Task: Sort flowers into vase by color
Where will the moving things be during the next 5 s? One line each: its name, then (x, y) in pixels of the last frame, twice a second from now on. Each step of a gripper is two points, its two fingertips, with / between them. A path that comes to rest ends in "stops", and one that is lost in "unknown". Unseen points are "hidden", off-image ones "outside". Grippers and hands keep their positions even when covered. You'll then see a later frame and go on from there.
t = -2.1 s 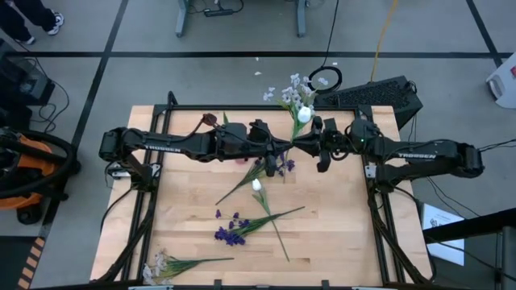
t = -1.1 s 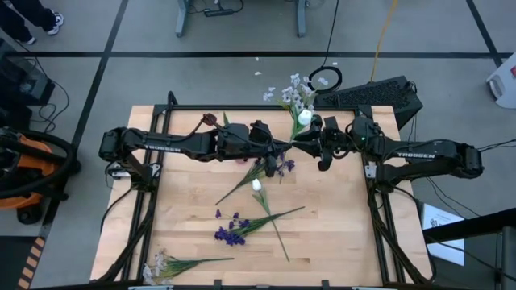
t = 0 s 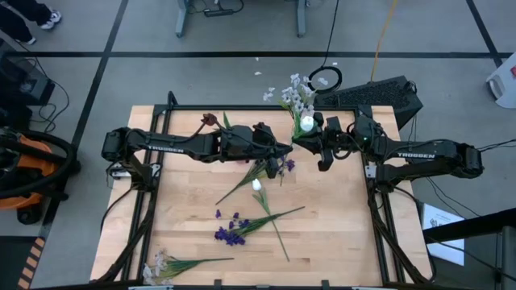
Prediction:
white tulip: (297, 139) (297, 139) (316, 132) (317, 119) (306, 113) (298, 115) (293, 126) (289, 130) stops
robot's left gripper: (291, 148)/(291, 148) (290, 148)/(292, 153) (251, 121)/(253, 128) (214, 127)/(216, 134) (204, 136)/(205, 141) (204, 136)/(205, 142) (204, 137)/(205, 142) (204, 142)/(206, 146) (202, 155)/(204, 158) (194, 162)/(195, 164) (197, 163)/(199, 165)
robot's right gripper: (293, 138)/(293, 138) (292, 139)/(292, 139) (314, 131)/(314, 131) (322, 116)/(322, 116) (311, 101)/(311, 101) (301, 109)/(301, 109) (301, 122)/(305, 117) (326, 138)/(331, 132) (338, 145)/(338, 144) (330, 161)/(330, 161) (317, 186)/(317, 186)

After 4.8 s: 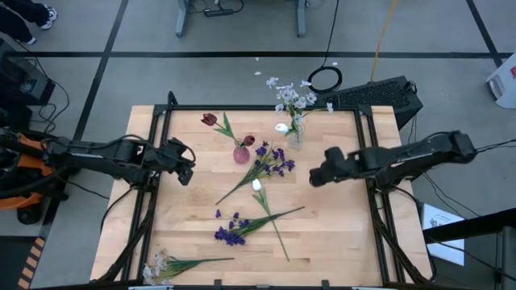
purple flower bunch: (262, 168) (262, 168) (262, 168) (262, 168) (262, 168) (261, 170) (269, 164) (255, 146) (240, 129) (226, 112) (234, 108)
robot's left gripper: (194, 163)/(196, 164) (204, 161)/(207, 166) (228, 177)/(231, 183) (238, 182)/(242, 187) (238, 184)/(242, 190) (237, 188)/(237, 188) (237, 182)/(237, 182) (236, 179)/(236, 180) (231, 154)/(231, 154) (232, 137)/(232, 137) (238, 132)/(238, 132)
robot's right gripper: (320, 175)/(320, 175) (318, 193)/(318, 193) (322, 192)/(322, 192) (322, 194)/(322, 194) (322, 194)/(322, 194) (322, 194)/(322, 194) (321, 194)/(321, 194) (320, 193)/(320, 193) stops

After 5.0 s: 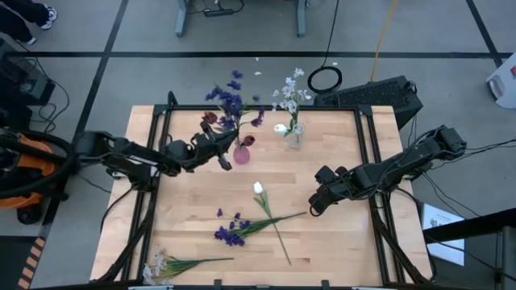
purple flower bunch: (234, 108) (236, 109) (240, 106) (247, 110) (249, 119) (249, 123) (248, 129) (251, 135) stops
pink vase: (241, 153) (241, 153) (241, 153) (243, 154) (243, 157) (244, 160) (245, 162) stops
dark red tulip with leaves: (221, 126) (221, 125) (221, 125) (223, 126) (223, 131) (224, 132) (228, 128) (234, 127) stops
robot's left gripper: (238, 132)/(238, 132) (239, 130)/(239, 130) (239, 128)/(239, 129) (244, 135)/(244, 135) (247, 141)/(247, 141) (244, 148)/(245, 148) (244, 148)/(246, 153) (240, 151)/(242, 157) (226, 156)/(228, 160) (212, 173)/(212, 173) (207, 179)/(207, 179)
robot's right gripper: (317, 191)/(317, 191) (315, 192)/(315, 192) (315, 192)/(315, 192) (313, 193)/(313, 193) (312, 193)/(312, 193) (312, 192)/(312, 192) (312, 192)/(312, 192) (312, 192)/(312, 192) (304, 193)/(304, 193) (283, 197)/(283, 197) (269, 206)/(272, 204)

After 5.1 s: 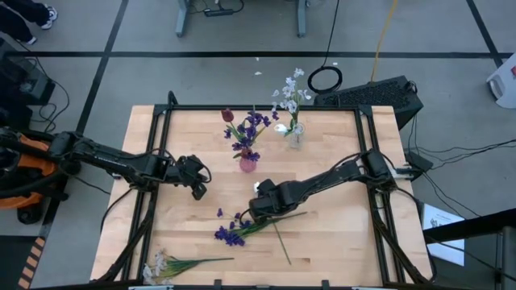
white tulip: (268, 212) (268, 206) (268, 199) (280, 192) (299, 184) (308, 152) (317, 120) (320, 97) (312, 95) (307, 100) (307, 101)
purple flower bunch: (248, 228) (248, 227) (248, 227) (251, 231) (255, 236) stops
robot's left gripper: (207, 179)/(207, 179) (207, 179)/(207, 179) (207, 179)/(207, 180) (207, 180)/(207, 180) (207, 180)/(208, 180) (209, 179)/(209, 179) (212, 173)/(212, 173) (214, 172)/(215, 172) stops
robot's right gripper: (268, 206)/(272, 204) (262, 213)/(269, 207) (268, 199)/(269, 199) (280, 184)/(280, 184) (301, 183)/(301, 183) (319, 155)/(319, 155) (325, 123)/(325, 123) (319, 96)/(319, 96) (309, 96)/(309, 96) (303, 102)/(303, 102) (307, 96)/(307, 96)

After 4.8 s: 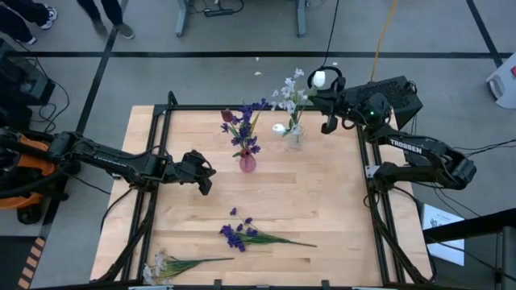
white tulip: (309, 97) (304, 106) (301, 114) (302, 117) (305, 115) stops
robot's left gripper: (216, 171)/(216, 172) (216, 171)/(216, 172) (216, 170)/(216, 171) (216, 170)/(216, 171) (216, 170)/(216, 171) (216, 170)/(216, 171) (216, 173)/(216, 173) (214, 182)/(214, 182) (214, 184)/(214, 185) stops
robot's right gripper: (309, 94)/(309, 94) (303, 100)/(303, 100) (302, 113)/(302, 113) (302, 115)/(302, 113) (305, 118)/(308, 112) (323, 122)/(327, 117) (326, 144)/(326, 144) (309, 183)/(309, 183) (283, 213)/(283, 213) (264, 226)/(265, 222) (258, 241)/(260, 228)

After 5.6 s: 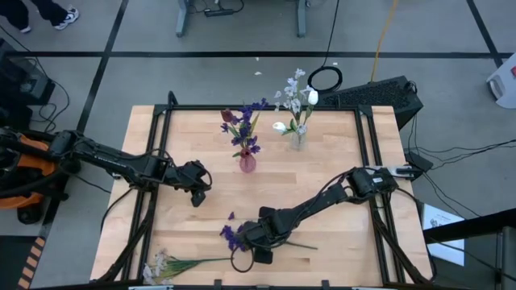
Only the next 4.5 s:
purple flower bunch: (255, 238) (269, 209) (283, 181) (298, 153) (288, 140) (279, 126) (266, 126) (251, 131) (244, 134) (245, 138)
robot's left gripper: (211, 188)/(211, 188) (211, 188)/(211, 188) (211, 188)/(211, 188) (214, 182)/(215, 183) (217, 177)/(217, 178) stops
robot's right gripper: (259, 245)/(260, 234) (278, 226)/(278, 226) (300, 212)/(300, 212) (293, 164)/(293, 164) (278, 145)/(278, 145) (266, 128)/(266, 127) (260, 126)/(260, 125) (252, 133)/(252, 133) (245, 141)/(245, 141) (245, 149)/(247, 145)

